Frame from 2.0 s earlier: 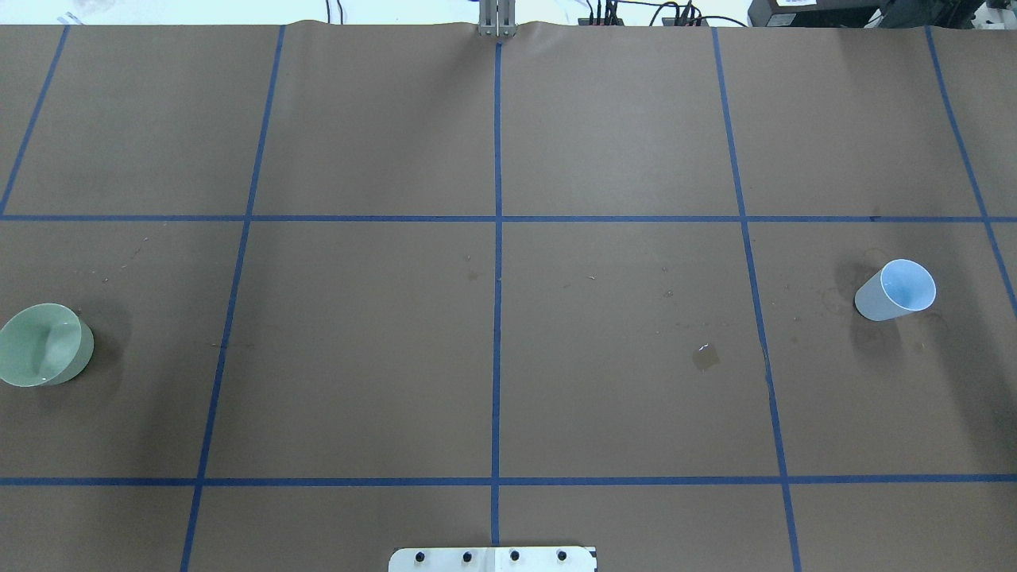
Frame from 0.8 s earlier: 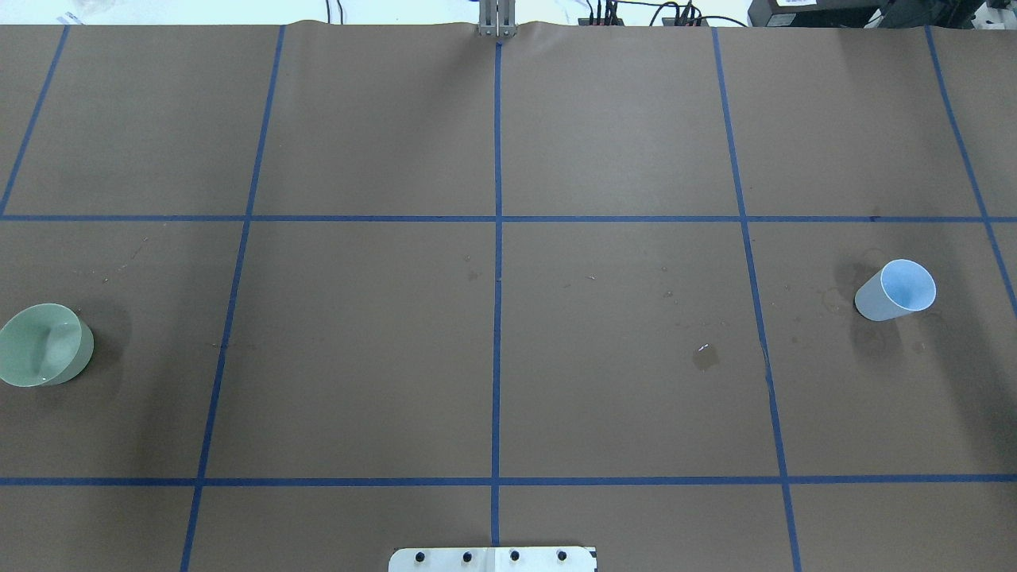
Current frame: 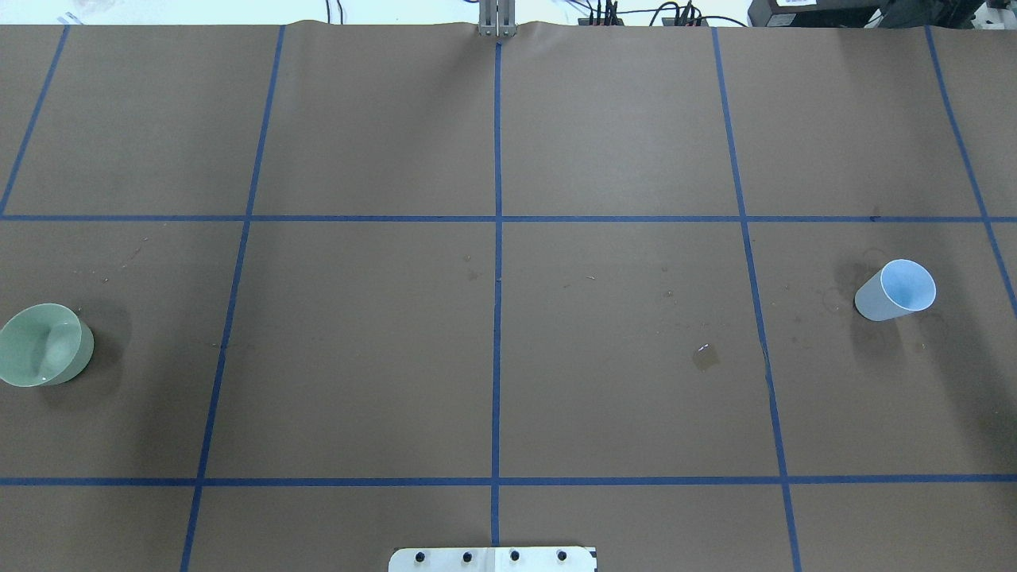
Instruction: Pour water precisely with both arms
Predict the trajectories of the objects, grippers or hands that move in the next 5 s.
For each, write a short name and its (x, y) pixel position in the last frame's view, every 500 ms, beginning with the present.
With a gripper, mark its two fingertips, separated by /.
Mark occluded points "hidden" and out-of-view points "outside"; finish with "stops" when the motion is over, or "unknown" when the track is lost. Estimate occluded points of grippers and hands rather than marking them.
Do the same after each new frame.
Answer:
pale green bowl: (44, 345) (44, 345) (45, 345) (56, 344) (67, 342) (104, 336) (234, 307) (364, 278) (480, 253) (491, 254) (496, 254)
robot's left gripper: outside outside outside outside/(29, 340) (8, 345)/(25, 346) (46, 332)/(47, 332) (146, 234)/(147, 234) (364, 242)/(365, 241) (440, 267)/(441, 267) (463, 272)/(464, 271) (458, 267)/(460, 266)

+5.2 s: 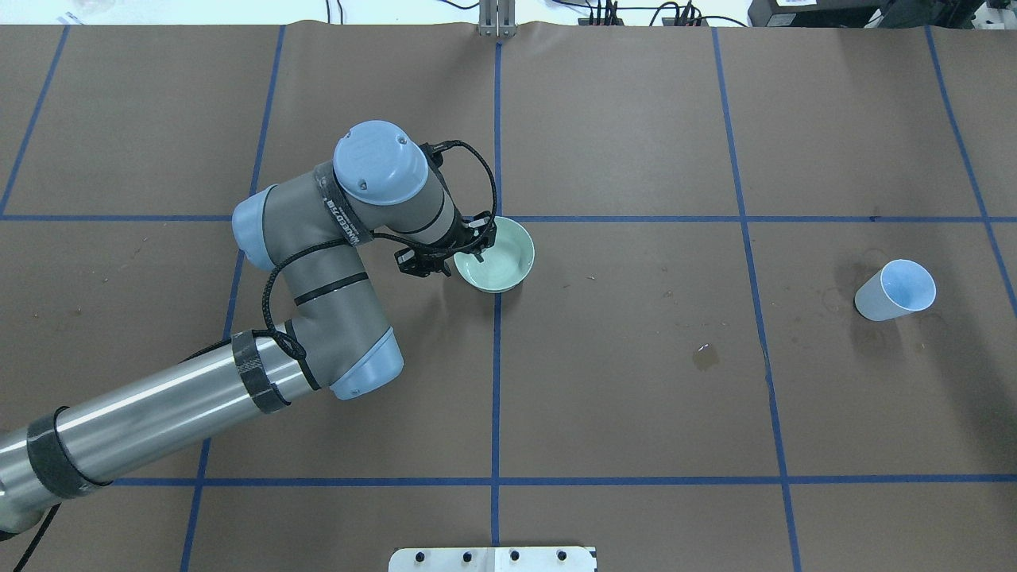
robot's left gripper: (449, 268)/(474, 256) (423, 238)/(482, 210) (384, 231)/(446, 203) (361, 230)/(422, 202) (289, 251)/(355, 232) (261, 262)/(329, 246) (259, 266)/(326, 253) stops
robot's right gripper: outside outside outside (1015, 283)/outside (935, 302)/(1003, 317) (884, 329)/(951, 338) (874, 319)/(940, 325) (868, 307)/(934, 312) (864, 301)/(930, 305) (852, 299)/(917, 303) (851, 301)/(915, 304)

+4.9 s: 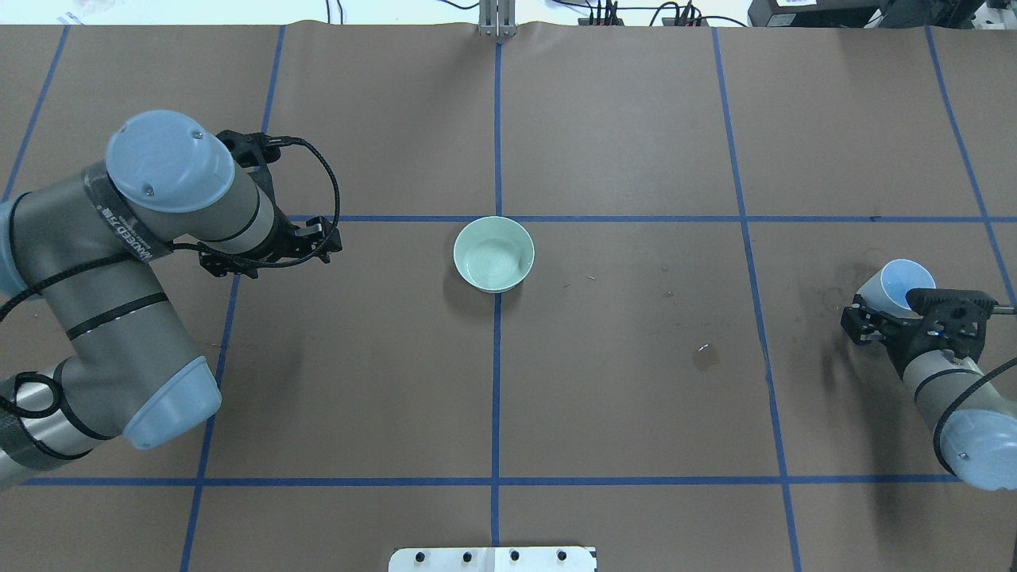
light blue cup: (895, 291) (895, 291) (895, 291) (895, 291) (895, 291) (897, 290) (900, 272) (891, 232) (843, 199) (796, 167) (674, 174)
robot's left gripper: (256, 269)/(322, 256) (256, 270)/(322, 256) (256, 270)/(322, 256) (256, 269)/(322, 256) (256, 269)/(322, 256) (256, 270)/(322, 257) (256, 271)/(322, 257) (258, 269)/(324, 256) (258, 269)/(324, 256) (256, 263)/(322, 251) (201, 231)/(270, 232)
robot's right gripper: (852, 301)/(916, 304) (848, 301)/(912, 304) (848, 302)/(912, 305) (848, 301)/(912, 304) (851, 298)/(915, 301) (857, 294)/(921, 297) (858, 280)/(907, 283) (862, 240)/(911, 241) (828, 203)/(876, 194) (752, 181)/(794, 159) (625, 194)/(662, 167)

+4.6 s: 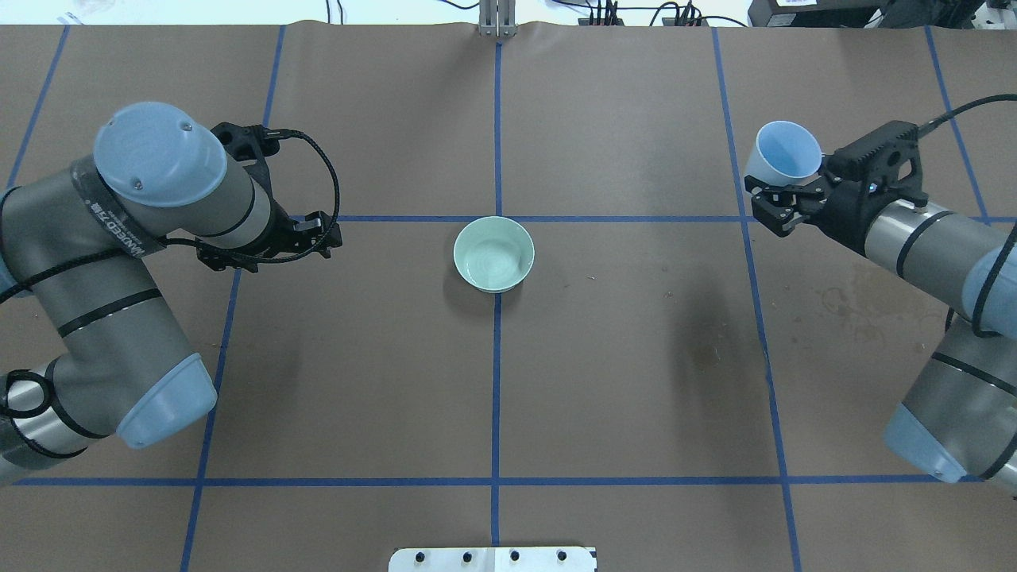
light blue cup: (782, 157) (629, 181) (551, 250) (550, 274) (543, 280) (537, 283) hidden hidden (543, 256) hidden hidden
robot's left gripper: (251, 256)/(318, 246) (170, 224)/(240, 229) (131, 216)/(202, 223) stops
robot's right gripper: (718, 184)/(758, 159) (592, 211)/(629, 182) (537, 271)/(571, 237) (537, 299)/(570, 264) (524, 309)/(556, 275) (515, 305)/(545, 270) (520, 295)/(548, 258) (525, 283)/(552, 246) (530, 280)/(554, 240) stops

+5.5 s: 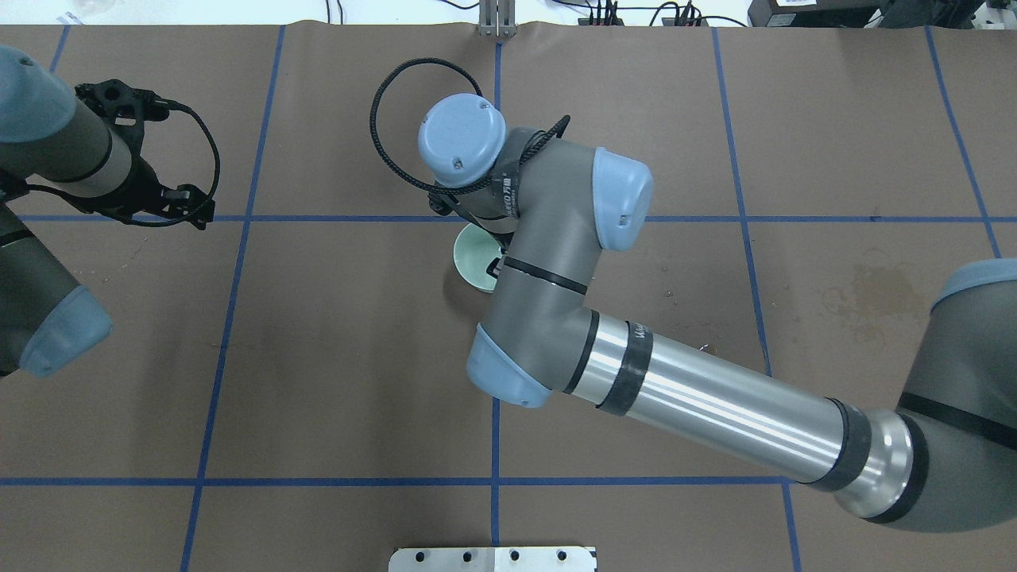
light blue cup: hidden hidden (625, 146) (815, 91) (1003, 140) hidden (993, 212) (979, 231) (964, 246) (961, 253) (961, 254)
robot's left gripper: (130, 216)/(199, 222) (130, 216)/(199, 221) (132, 216)/(201, 221) (132, 216)/(201, 220) (134, 217)/(204, 219) (138, 218)/(207, 220) (141, 216)/(211, 218) (146, 213)/(215, 215) stops
robot's right gripper: (526, 277)/(551, 238) (511, 256)/(546, 221) (589, 151)/(639, 139) (795, 94)/(848, 107) (959, 144)/outside (999, 185)/outside (952, 215)/(1000, 237) (943, 235)/(989, 256) (927, 238)/(972, 259) stops

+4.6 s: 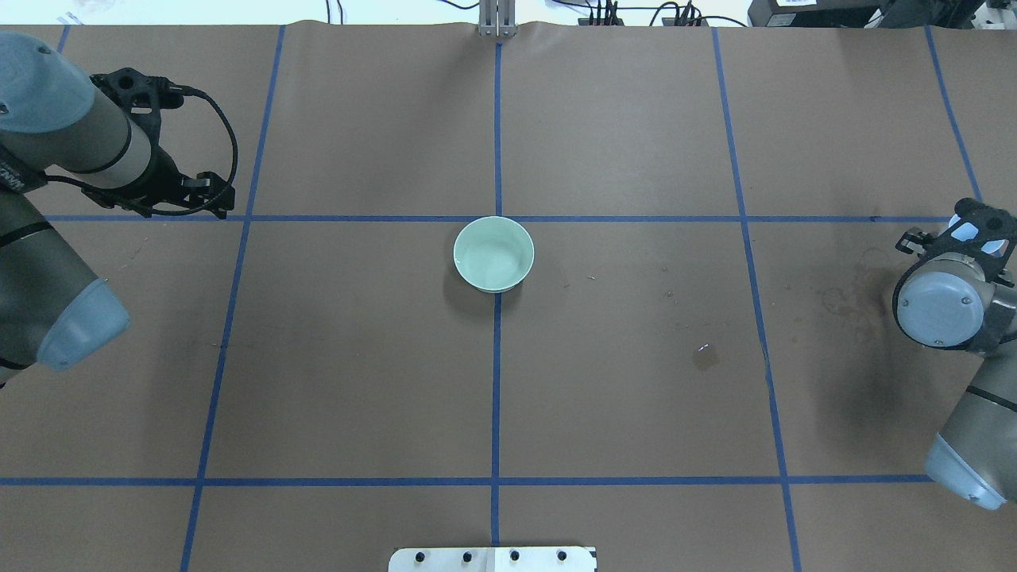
robot's left gripper: (150, 210)/(219, 212) (150, 210)/(219, 213) (150, 210)/(219, 213) (150, 210)/(219, 213) (151, 210)/(220, 212) (151, 210)/(220, 212) (165, 202)/(234, 203) (303, 205)/(367, 191) (412, 238)/(469, 222) (422, 260)/(476, 246) (437, 271)/(474, 262)
robot's right gripper: (928, 242)/(973, 262) (931, 243)/(975, 264) (930, 243)/(980, 266) (922, 239)/(982, 267) (923, 246)/(985, 276) (930, 265)/(994, 295) (940, 260)/outside (956, 187)/outside (986, 144)/outside (996, 122)/outside (1009, 118)/outside

